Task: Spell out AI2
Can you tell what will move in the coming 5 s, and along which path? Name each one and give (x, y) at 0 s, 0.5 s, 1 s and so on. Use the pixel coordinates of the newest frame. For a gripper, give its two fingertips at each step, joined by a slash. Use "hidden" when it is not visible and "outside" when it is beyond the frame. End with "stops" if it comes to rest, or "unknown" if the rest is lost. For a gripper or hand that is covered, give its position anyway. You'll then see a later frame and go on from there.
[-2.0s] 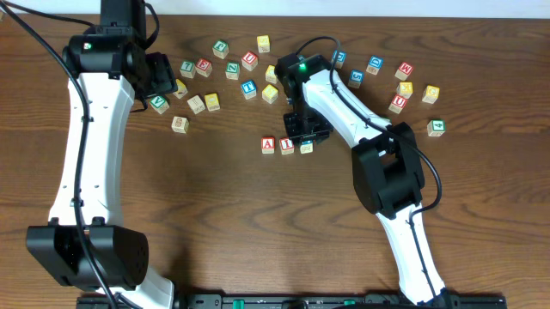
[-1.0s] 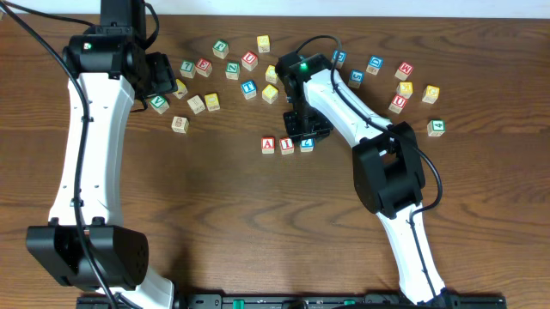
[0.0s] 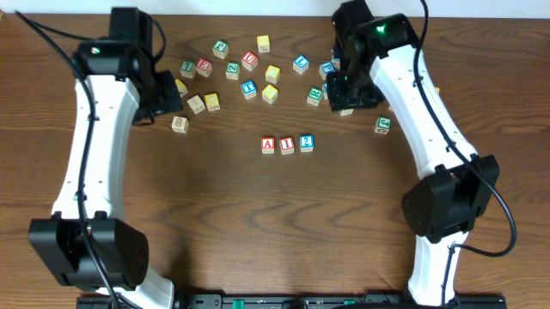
blue number 2 block: (307, 143) (307, 143) (307, 143) (304, 144) (297, 145) (294, 146) stops
robot's left gripper: (149, 112)/(174, 106) (209, 127)/(220, 126) (231, 137)/(239, 136) (241, 140)/(247, 140) (245, 139)/(251, 139) (254, 141)/(259, 140) (256, 138)/(262, 138) (250, 142)/(256, 142) (214, 111)/(218, 110) (181, 100)/(183, 99) (171, 94)/(173, 94)
robot's right gripper: (334, 110)/(353, 108) (327, 131)/(340, 131) (320, 140)/(333, 140) (316, 145)/(330, 145) (307, 147)/(321, 146) (303, 147)/(318, 146) (301, 147)/(315, 146) (302, 150)/(317, 149) (293, 126)/(306, 125) (262, 117)/(262, 117) (264, 129)/(264, 129)

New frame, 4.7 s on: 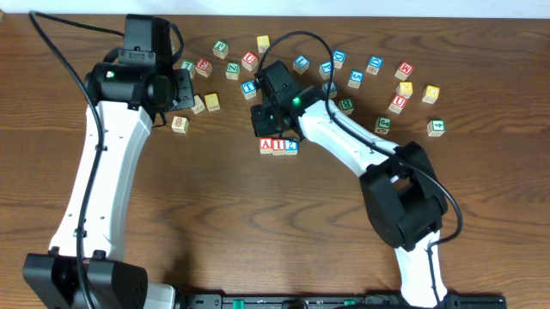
robot's left gripper: (171, 93)/(173, 93) (171, 94)/(173, 94) (171, 94)/(173, 94) (171, 95)/(173, 95) (197, 118)/(198, 118) (226, 138)/(227, 138) (228, 145)/(230, 145) (233, 146)/(234, 146) (239, 147)/(241, 146) (244, 147)/(245, 147) (251, 151)/(253, 151)
robot's right gripper: (262, 123)/(262, 123) (264, 132)/(264, 132) (263, 135)/(263, 135) (264, 130)/(264, 130) (318, 125)/(318, 125) (318, 143)/(318, 143) (314, 149)/(314, 149) (313, 149)/(313, 149) (310, 149)/(310, 149) stops

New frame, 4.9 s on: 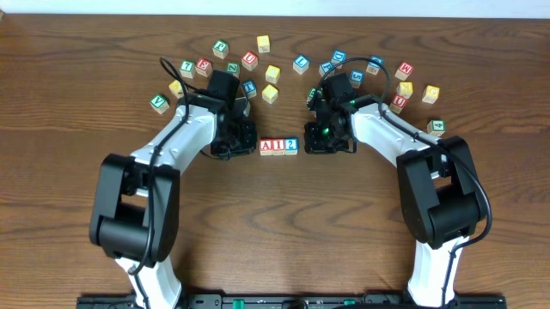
red letter A block: (266, 147) (267, 147) (268, 146) (268, 143) (269, 141) stops
red letter I block: (278, 147) (279, 147) (280, 146) (280, 143) (281, 141) stops
blue number 2 block: (291, 146) (292, 146) (292, 145) (292, 143) (293, 141) stops
robot's left gripper: (251, 150)/(252, 149) (256, 151)/(257, 151) (259, 149)/(260, 149) (259, 150)/(261, 150) (261, 147)/(262, 147) (261, 144)/(262, 144) (262, 142)/(263, 142) (262, 142)/(263, 141) (258, 143)/(260, 143) (246, 147)/(247, 147) (212, 110)/(214, 110)
robot's right gripper: (307, 149)/(307, 149) (303, 149)/(303, 149) (300, 148)/(300, 148) (300, 147)/(300, 147) (301, 144)/(301, 144) (301, 142)/(301, 142) (301, 141)/(301, 141) (302, 139)/(302, 139) (303, 141)/(303, 141) (315, 142)/(315, 142) (331, 120)/(331, 120)

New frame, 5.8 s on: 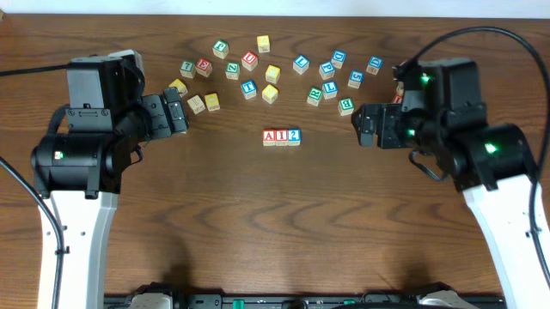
robot's left gripper: (128, 109)/(179, 101) (129, 109)/(179, 101) (129, 109)/(179, 101) (128, 109)/(178, 101) (128, 109)/(178, 101) (128, 110)/(178, 101) (128, 110)/(178, 101) (128, 110)/(178, 101) (122, 110)/(174, 101) (119, 135)/(170, 129) (137, 178)/(183, 175)
robot's right gripper: (353, 119)/(399, 118) (359, 123)/(406, 121) (361, 111)/(410, 108) (387, 106)/(439, 102) (389, 167)/(436, 161) (383, 178)/(428, 173) stops

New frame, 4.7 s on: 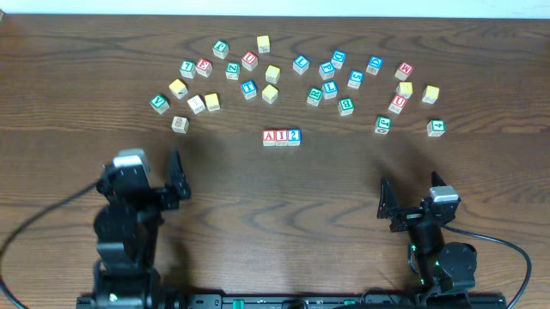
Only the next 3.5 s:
robot's left gripper: (128, 159)/(176, 154) (139, 181)/(184, 178) stops

